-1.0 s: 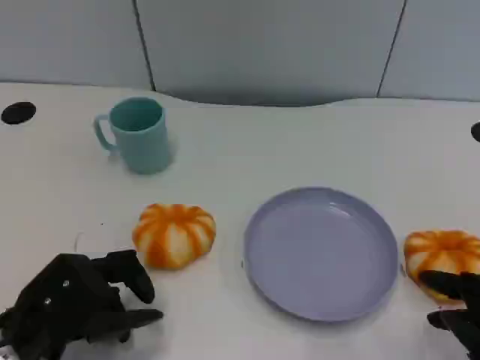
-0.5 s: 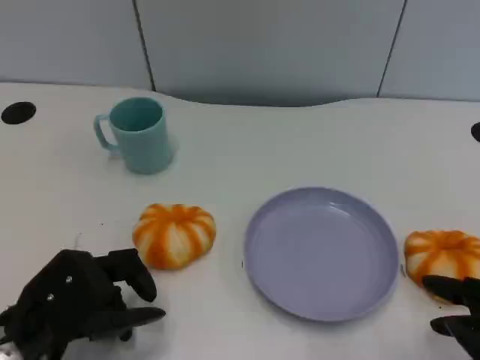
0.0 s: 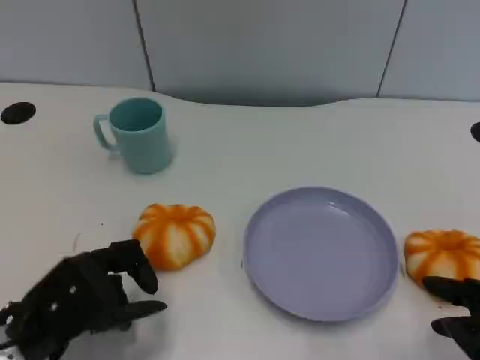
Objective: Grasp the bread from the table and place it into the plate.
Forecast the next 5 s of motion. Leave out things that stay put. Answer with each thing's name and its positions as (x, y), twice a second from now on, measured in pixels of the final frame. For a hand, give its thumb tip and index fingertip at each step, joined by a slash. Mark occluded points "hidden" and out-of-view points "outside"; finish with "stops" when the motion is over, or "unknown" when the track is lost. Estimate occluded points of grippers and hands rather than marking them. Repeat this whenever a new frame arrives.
orange striped bread bun: (174, 236) (174, 236) (174, 236) (174, 236) (172, 235) (160, 234) (149, 233) (144, 231) (147, 227) (182, 205) (229, 191)
left robot hand: (167, 305)/(153, 291) (163, 243)/(175, 210) (154, 251)/(204, 193) (183, 281)/(209, 218) (193, 272)/(205, 214) (179, 268)/(192, 212) (164, 263)/(179, 211) (163, 256)/(173, 206) (177, 245)/(178, 197) (209, 218)/(207, 171) (250, 203)/(251, 155)
right robot hand: (432, 325)/(423, 281) (421, 324)/(411, 281) (419, 323)/(409, 281) (421, 324)/(410, 282) (425, 327)/(416, 283) (427, 327)/(418, 284) (429, 327)/(420, 284) (430, 326)/(420, 283) (430, 324)/(420, 282) (426, 323)/(415, 281) (420, 321)/(409, 280)

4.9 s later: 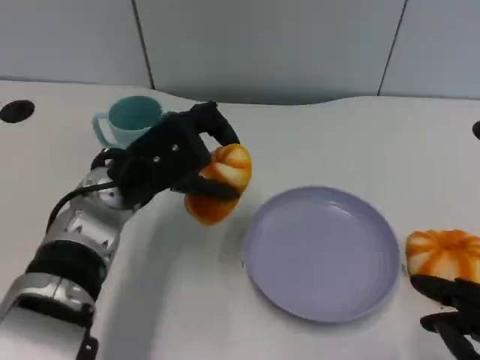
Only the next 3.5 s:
orange striped bread bun: (217, 184) (277, 219) (300, 222) (306, 243) (311, 251) (316, 253) (318, 252) (320, 252)
left robot hand: (239, 194)/(236, 146) (294, 240)/(310, 192) (312, 250)/(342, 202) (311, 252)/(363, 205) (289, 231)/(347, 170) (258, 218)/(312, 148) (213, 264)/(239, 218) (178, 300)/(181, 274)
right robot hand: (421, 321)/(410, 280) (416, 321)/(405, 280) (409, 323)/(398, 283) (407, 324)/(397, 283) (411, 325)/(401, 283) (416, 326)/(406, 283) (420, 325)/(410, 282) (422, 324)/(413, 282)

